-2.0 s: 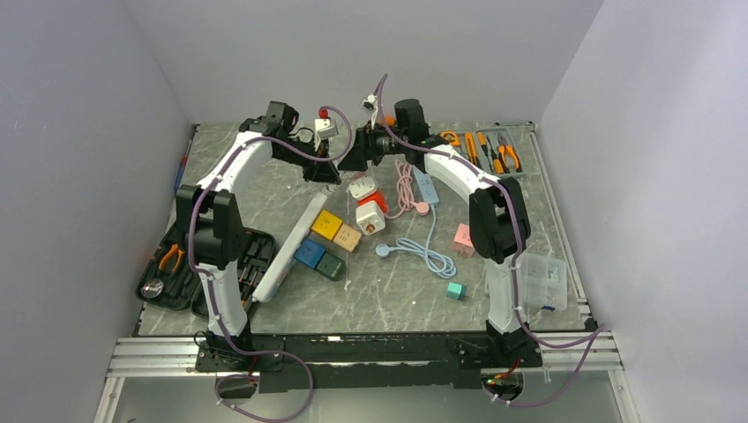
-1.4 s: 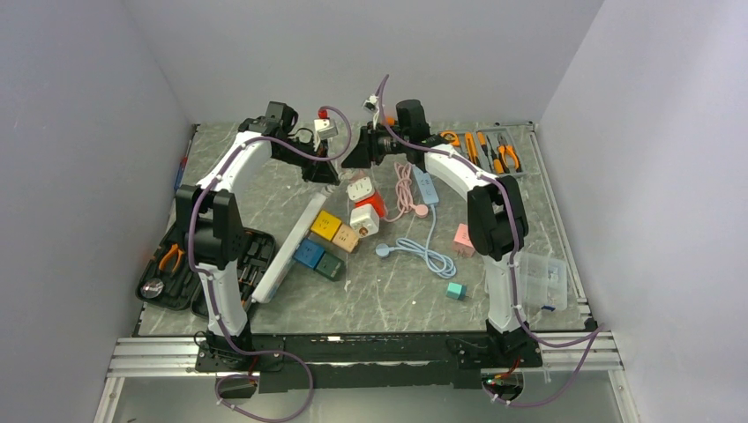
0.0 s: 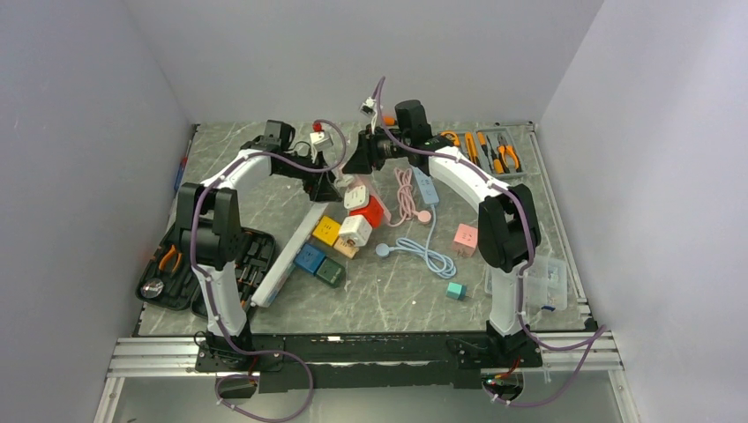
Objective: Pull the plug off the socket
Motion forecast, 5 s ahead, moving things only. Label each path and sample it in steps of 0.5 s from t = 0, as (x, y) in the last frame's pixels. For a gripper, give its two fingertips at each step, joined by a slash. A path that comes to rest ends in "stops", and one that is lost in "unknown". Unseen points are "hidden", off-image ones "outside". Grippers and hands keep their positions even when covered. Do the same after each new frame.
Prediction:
pink power strip: (373, 195) (370, 197) (369, 201) (369, 201) (367, 201) (364, 204) (366, 207) (366, 208) (370, 206) (386, 197) (398, 188)
red cube socket: (367, 213) (366, 216) (363, 220) (363, 220) (362, 220) (358, 221) (358, 222) (359, 223) (363, 221) (379, 211) (390, 203)
white cube socket: (355, 230) (355, 235) (353, 238) (352, 238) (351, 239) (346, 240) (346, 240) (345, 240) (348, 236) (361, 224) (370, 213)
flat white plug adapter: (356, 197) (355, 202) (354, 206) (354, 206) (352, 206) (349, 206) (349, 207) (349, 208) (354, 205) (370, 194) (382, 185)
light blue power strip: (423, 181) (423, 181) (423, 181) (423, 181) (423, 181) (423, 181) (423, 181) (423, 181) (425, 181) (434, 180) (441, 180)
robot's left gripper: (339, 182)/(343, 199) (350, 182)/(348, 194) (343, 192)/(341, 212) (346, 190)/(343, 205) (343, 199)/(342, 202) (341, 198)/(340, 202) (341, 200)/(340, 205) (342, 200)/(340, 205) (342, 201)/(341, 205) (342, 209)/(340, 213) (327, 198)/(328, 201)
robot's right gripper: (342, 171)/(346, 167) (340, 174)/(344, 170) (340, 177)/(344, 173) (340, 177)/(344, 173) (340, 177)/(344, 173) (339, 176)/(343, 172) (340, 178)/(344, 173) (341, 177)/(346, 172) (342, 177)/(348, 173) (389, 150)/(397, 148) (380, 156)/(387, 153)

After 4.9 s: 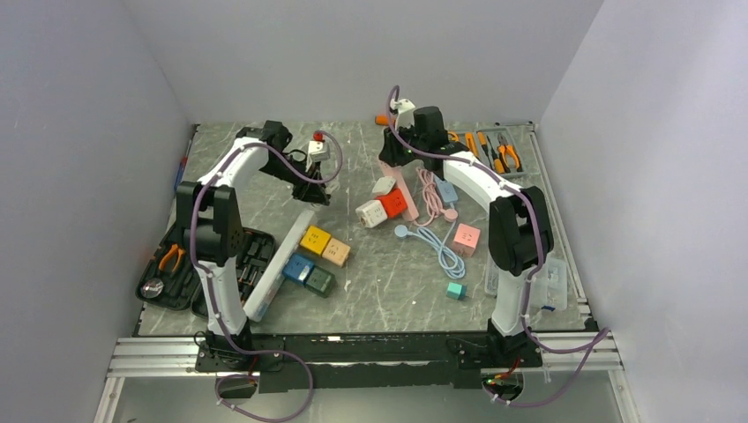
pink power strip: (400, 189) (393, 185) (389, 184) (386, 181) (384, 176) (380, 171) (379, 174) (380, 175) (375, 180) stops
red cube socket: (392, 203) (382, 201) (377, 203) (373, 200) (370, 196) (367, 191) (365, 195) stops
white cube socket: (372, 214) (361, 211) (356, 212) (352, 209) (348, 206) (344, 201) (342, 205) (342, 201) (338, 204) stops
flat white plug adapter: (383, 186) (378, 184) (374, 184) (371, 182) (367, 178) (366, 174) (366, 177) (368, 175) (363, 177) stops
long white power strip: (279, 265) (283, 243) stops
yellow cube socket: (316, 240) (312, 218) stops
tan cube socket: (337, 251) (334, 226) stops
blue cube socket: (298, 270) (301, 245) stops
dark green cube socket: (320, 282) (324, 253) stops
robot's left gripper: (331, 199)/(331, 203) (323, 178)/(326, 181) (321, 169)/(335, 186) (327, 157)/(339, 176) (346, 186)/(356, 203) (354, 183)/(367, 202) (364, 189)/(376, 206) (363, 184)/(373, 198) stops
robot's right gripper: (381, 157)/(387, 153) (379, 154)/(386, 151) (376, 156)/(383, 153) (375, 155)/(383, 151) (372, 151)/(380, 146) (369, 145)/(377, 141) (365, 150)/(374, 146) (369, 145)/(392, 136) (372, 165)/(405, 155) (364, 161)/(386, 154) (364, 159)/(373, 156)

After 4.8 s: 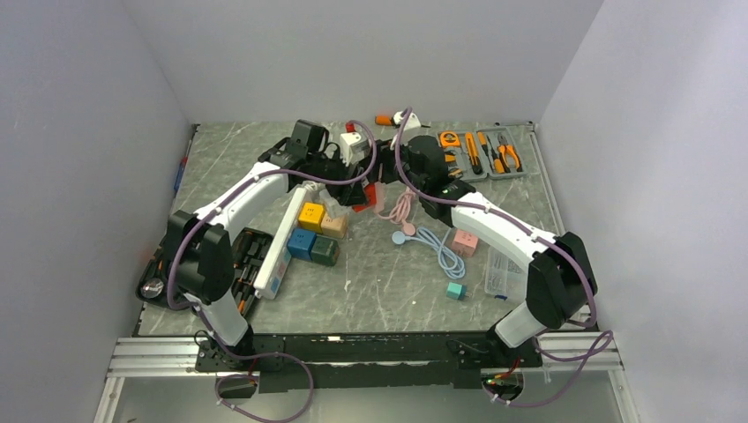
pink power strip: (378, 180) (375, 182) (376, 182) (380, 182) (384, 183) (387, 186) (385, 185) (378, 177) (375, 168) (371, 162) (366, 155)
red cube socket: (362, 196) (358, 197) (359, 197) (363, 196) (365, 199) (366, 205) (364, 206) (360, 199) (360, 192) (356, 187) (354, 181)
white cube socket: (337, 203) (333, 204) (334, 204) (337, 203) (339, 204) (340, 209) (336, 210) (331, 205) (331, 199) (329, 195) (327, 190)
flat white plug adapter: (363, 178) (360, 178) (361, 178) (366, 178) (369, 181) (372, 186) (369, 187) (364, 180) (361, 171) (356, 165) (352, 157)
robot's left gripper: (360, 189)/(369, 202) (355, 189)/(365, 203) (355, 189)/(364, 203) (360, 186)/(368, 202) (361, 185)/(369, 201) (356, 192)/(365, 207) (359, 195)/(366, 211) (357, 192)/(365, 207) (356, 183)/(365, 196) (353, 180)/(362, 192) (349, 174)/(358, 182)
robot's right gripper: (361, 162)/(378, 157) (362, 159)/(372, 156) (365, 159)/(374, 156) (374, 158)/(383, 155) (375, 158)/(385, 154) (370, 163)/(402, 151) (391, 192)/(421, 182) (367, 226)/(390, 211) (364, 218)/(388, 205) (361, 200)/(375, 193) (360, 190)/(369, 185)

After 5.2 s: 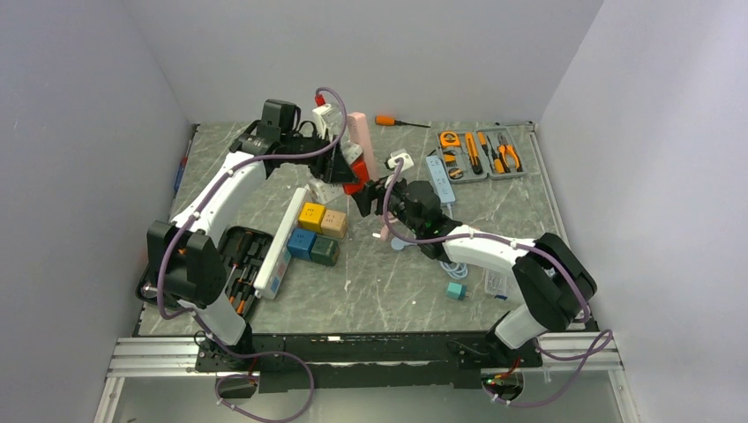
pink power strip: (366, 151) (365, 150) (392, 139) (407, 138) (412, 140) (417, 141) (417, 142) (402, 149) (381, 163) (376, 180) (370, 176)
red cube socket: (354, 178) (354, 176) (352, 180) (348, 197) (357, 229) (369, 256) (374, 261) stops
white cube socket: (326, 188) (326, 187) (324, 190) (321, 207) (336, 240) (352, 270) (358, 279) stops
flat white plug adapter: (351, 153) (351, 152) (373, 138) (389, 135) (394, 137) (398, 139) (398, 140) (385, 148) (366, 160) (356, 177) (349, 170)
robot's left gripper: (350, 172)/(359, 180) (351, 172)/(359, 179) (349, 175)/(357, 183) (345, 190)/(353, 198) (355, 243)/(370, 251) (361, 251)/(387, 259) (336, 212)/(360, 221) (331, 228)/(346, 256) (331, 149)/(352, 182) (338, 160)/(358, 189) (346, 169)/(349, 173)
robot's right gripper: (351, 192)/(373, 181) (359, 187)/(367, 182) (380, 176)/(389, 173) (404, 171)/(414, 169) (408, 174)/(418, 172) (410, 178)/(420, 176) (410, 179)/(420, 178) (401, 185)/(410, 183) (382, 202)/(391, 199) (371, 210)/(379, 205) (373, 210)/(381, 206)

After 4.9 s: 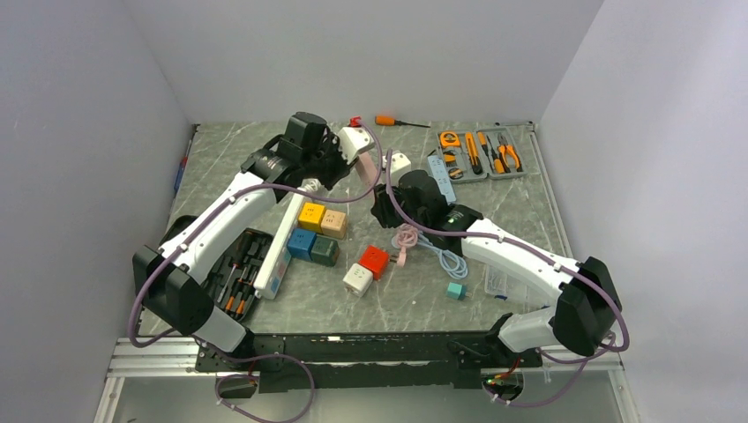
pink power strip: (370, 176) (368, 176) (366, 180) (365, 183) (405, 160) (394, 176) (389, 191) (393, 191) (397, 190) stops
flat white plug adapter: (349, 169) (348, 171) (345, 177) (341, 181) (335, 192) (331, 197) (333, 203) (365, 228) (398, 252) (419, 271) (419, 276)
robot's left gripper: (346, 168)/(349, 173) (347, 171)/(350, 175) (344, 176)/(347, 180) (340, 178)/(343, 183) (344, 184)/(346, 190) (339, 189)/(341, 195) (340, 197)/(342, 203) (364, 236)/(365, 240) (393, 237)/(394, 242) (410, 237)/(414, 264) (337, 201)/(349, 227)
robot's right gripper: (373, 210)/(381, 206) (359, 206)/(374, 198) (359, 193)/(366, 189) (357, 195)/(365, 191) (401, 180)/(410, 179) (384, 204)/(393, 203) (385, 202)/(394, 203) (390, 190)/(419, 196) (425, 172)/(456, 183) (436, 188)/(467, 200) (418, 199)/(451, 206)

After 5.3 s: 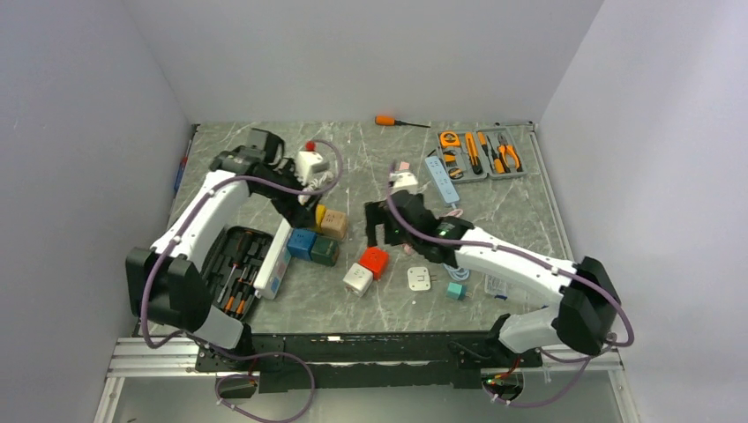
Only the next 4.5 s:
red cube socket: (374, 261) hidden hidden hidden (379, 263) (380, 270) (381, 278) (381, 285) (381, 294) (380, 296)
white cube socket: (358, 279) (366, 284) (377, 290) (382, 289) (385, 287) (372, 285) (356, 283) stops
robot's left gripper: (300, 204)/(316, 226) (270, 201)/(292, 222) (268, 205)/(291, 225) (268, 205)/(290, 224) (268, 205)/(291, 224) (270, 206)/(292, 226) (270, 208)/(291, 229) (264, 211)/(286, 234) (263, 214)/(284, 239) (256, 216)/(278, 240)
robot's right gripper: (368, 231)/(401, 224) (313, 277)/(336, 258) (344, 296)/(366, 278) (362, 264)/(390, 249) (401, 268)/(402, 267) (370, 289)/(371, 289) (352, 256)/(367, 247) (375, 258)/(387, 251) (381, 272)/(399, 262) (370, 267)/(397, 246)

